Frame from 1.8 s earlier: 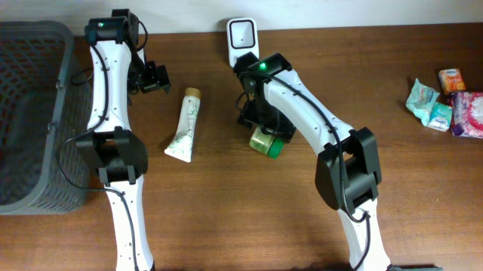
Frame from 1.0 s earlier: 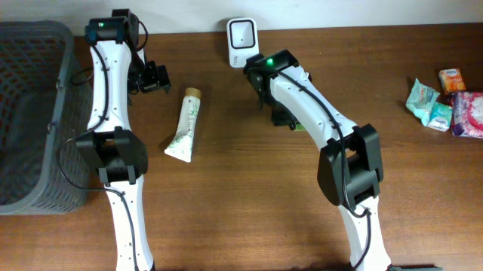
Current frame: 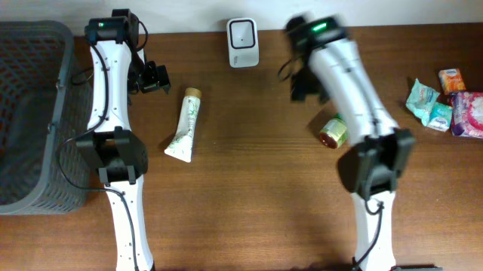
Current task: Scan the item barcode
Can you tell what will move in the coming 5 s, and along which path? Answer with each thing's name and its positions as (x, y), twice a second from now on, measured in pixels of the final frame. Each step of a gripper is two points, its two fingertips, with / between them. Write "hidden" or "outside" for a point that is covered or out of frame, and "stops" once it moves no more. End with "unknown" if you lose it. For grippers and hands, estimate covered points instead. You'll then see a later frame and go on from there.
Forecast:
small jar with green lid: (335, 131) (338, 131) (339, 132) (339, 132) (341, 108) (334, 72) (319, 76) (319, 77) (320, 77) (301, 80) (281, 83)
robot's right gripper: (306, 96)/(344, 97) (338, 113)/(366, 112) (329, 119)/(356, 125) (330, 116)/(350, 129) (338, 105)/(355, 114) (318, 44)/(337, 49) (315, 63)/(339, 68) (316, 47)/(355, 52) (314, 66)/(345, 55) (300, 86)/(323, 79) (275, 61)/(307, 64)

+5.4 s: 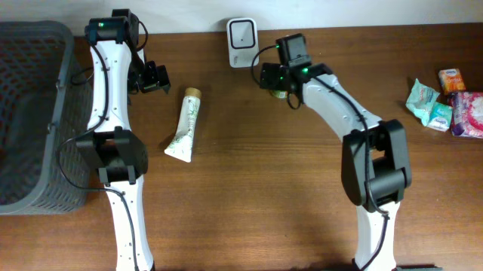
small jar with green lid: (279, 84) (279, 84) hidden (244, 16) (270, 17) (375, 44) (408, 82) (408, 85) (408, 86) hidden hidden
robot's left gripper: (134, 102)/(167, 91) (134, 102)/(167, 91) (134, 102)/(167, 91) (134, 102)/(167, 91) (134, 102)/(167, 91) (134, 102)/(167, 91) (134, 102)/(167, 91) (134, 102)/(167, 91) (134, 102)/(167, 91) (134, 102)/(167, 91) (188, 105)/(219, 99)
robot's right gripper: (265, 75)/(296, 78) (274, 79)/(293, 81) (259, 13)/(279, 13) (233, 14)/(250, 12) (247, 21)/(263, 21) (413, 56)/(430, 66) (402, 79)/(420, 90) (370, 47)/(406, 59) (245, 95)/(278, 94) (298, 81)/(334, 88) (318, 76)/(353, 86)

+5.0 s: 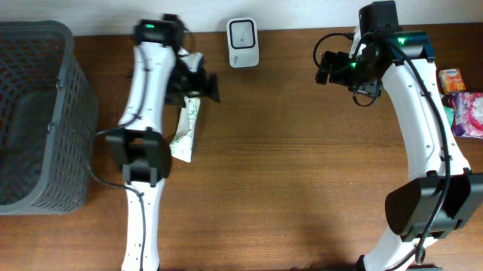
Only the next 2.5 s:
robot's left gripper: (188, 105)/(219, 99) (167, 117)/(205, 115) (163, 120)/(196, 116) (185, 135)/(200, 134) (188, 124)/(220, 126) (168, 130)/(196, 126)

